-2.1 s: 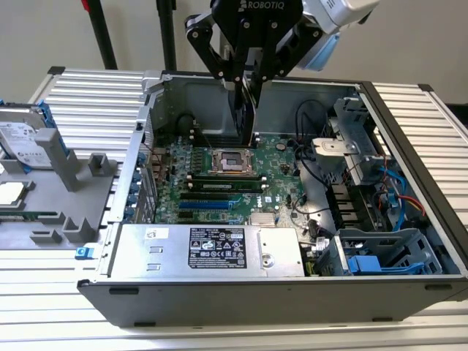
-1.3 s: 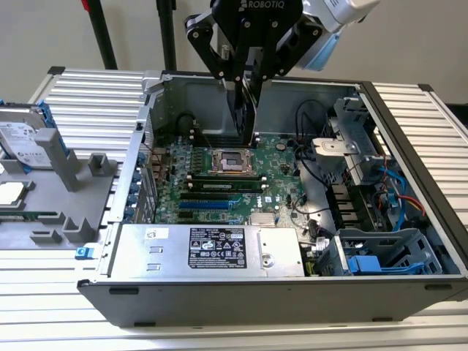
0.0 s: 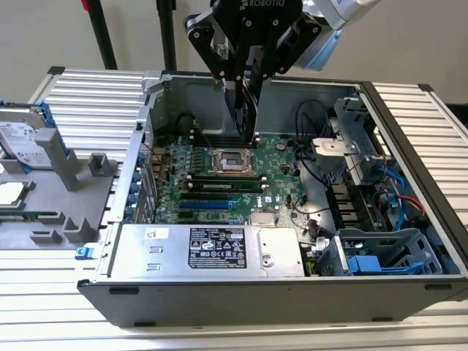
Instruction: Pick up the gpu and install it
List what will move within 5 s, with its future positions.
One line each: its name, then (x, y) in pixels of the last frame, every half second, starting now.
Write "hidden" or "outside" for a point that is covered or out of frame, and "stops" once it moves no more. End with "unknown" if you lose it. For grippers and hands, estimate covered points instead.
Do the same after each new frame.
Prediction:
green graphics card with black cooler: (238, 94) (237, 94) (236, 93) (235, 93) (235, 93) (233, 92) (233, 92) (232, 92) stops

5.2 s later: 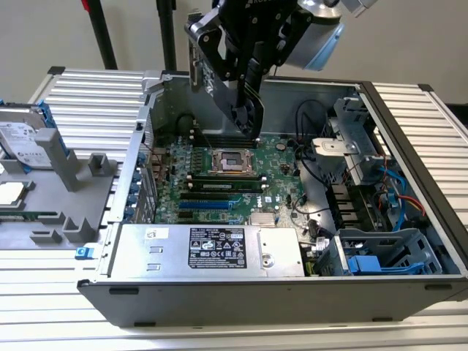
green graphics card with black cooler: (227, 91) (226, 91) (225, 91) (224, 91) (222, 91) (221, 91) (220, 91) (219, 91) (217, 91) stops

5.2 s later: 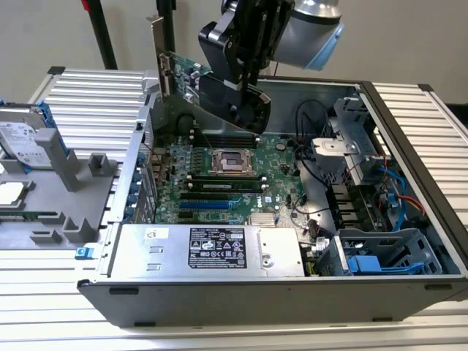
green graphics card with black cooler: (214, 91) (213, 92) (212, 92) (210, 92) (209, 93) (208, 94) (207, 95) (206, 95) stops

